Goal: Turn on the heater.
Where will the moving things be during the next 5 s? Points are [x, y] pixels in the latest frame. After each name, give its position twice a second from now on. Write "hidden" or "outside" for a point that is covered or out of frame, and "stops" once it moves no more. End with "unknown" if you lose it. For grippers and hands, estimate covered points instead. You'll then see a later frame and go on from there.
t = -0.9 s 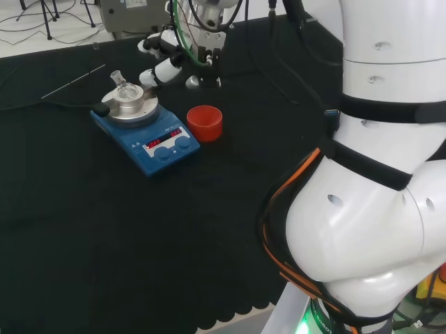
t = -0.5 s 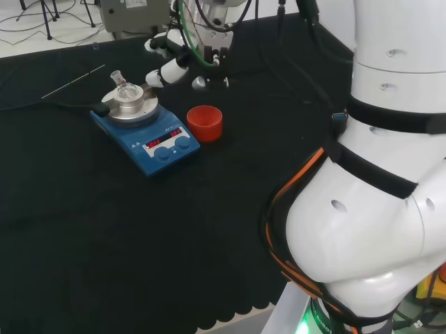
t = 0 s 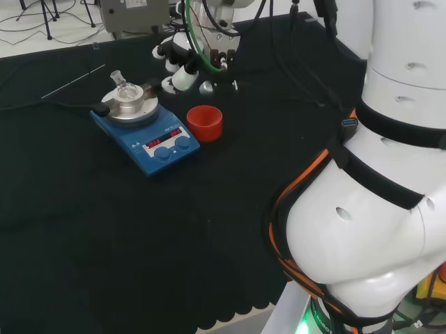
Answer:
robot's hand: [166, 73] [190, 89] [191, 94] [194, 95] [196, 104] [195, 115] [192, 124] [188, 131] [187, 136] stops

